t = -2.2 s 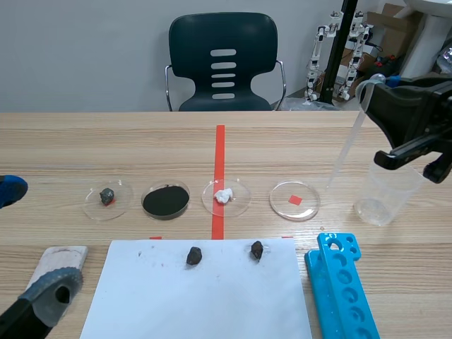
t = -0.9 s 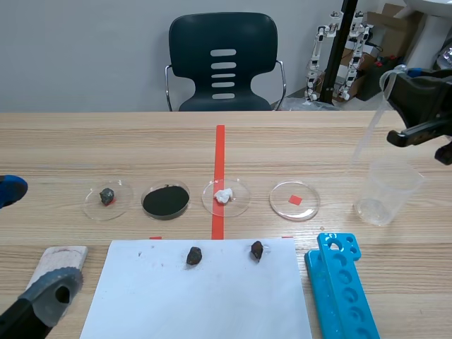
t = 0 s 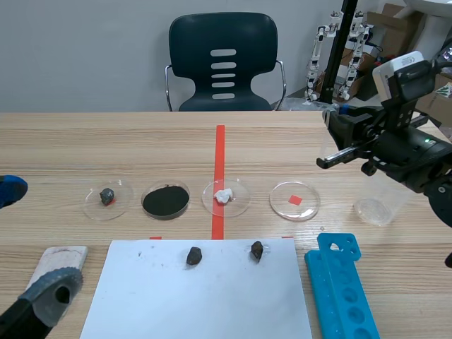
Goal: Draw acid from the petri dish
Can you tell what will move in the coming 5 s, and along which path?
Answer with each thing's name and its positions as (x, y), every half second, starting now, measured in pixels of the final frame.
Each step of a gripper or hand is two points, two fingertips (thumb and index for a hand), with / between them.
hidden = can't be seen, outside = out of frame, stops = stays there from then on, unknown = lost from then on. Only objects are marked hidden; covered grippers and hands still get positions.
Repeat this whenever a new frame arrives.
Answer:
clear plastic pipette: (326, 136) (310, 150) (309, 157) (308, 164) (307, 167) stops
right robot hand: (328, 115)/(340, 110) (309, 131)/(319, 128) (308, 138)/(317, 134) (306, 144)/(316, 141) (305, 147)/(315, 143) stops
robot's right gripper: (329, 118)/(331, 117) (310, 133)/(312, 133) (306, 150)/(307, 149) (306, 149)/(307, 149) (306, 149)/(307, 149) (306, 150)/(307, 149) (306, 149)/(307, 149) (306, 149)/(307, 148) (306, 149)/(308, 148) (306, 152)/(308, 151) (305, 153)/(309, 152)

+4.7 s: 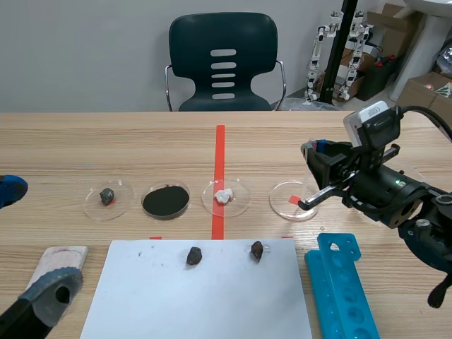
clear plastic pipette: (308, 169) (309, 169) (309, 169) (309, 169) (309, 169) (309, 169) (311, 165) (314, 158) (315, 145) (315, 129) (315, 129)
right robot hand: (305, 149)/(315, 145) (304, 150)/(315, 147) (304, 150)/(315, 147) (304, 152)/(315, 148) (304, 152)/(315, 148) (304, 152)/(315, 148) (307, 147)/(319, 143) (313, 139)/(324, 134) (314, 126)/(327, 121) (315, 109)/(328, 102) (315, 109)/(328, 102)
robot's right gripper: (306, 152)/(308, 151) (305, 154)/(309, 152) (305, 153)/(309, 152) (305, 155)/(310, 152) (305, 155)/(310, 152) (305, 155)/(310, 152) (305, 153)/(310, 151) (314, 145)/(318, 142) (315, 131)/(320, 128) (316, 112)/(321, 109) (315, 112)/(321, 109)

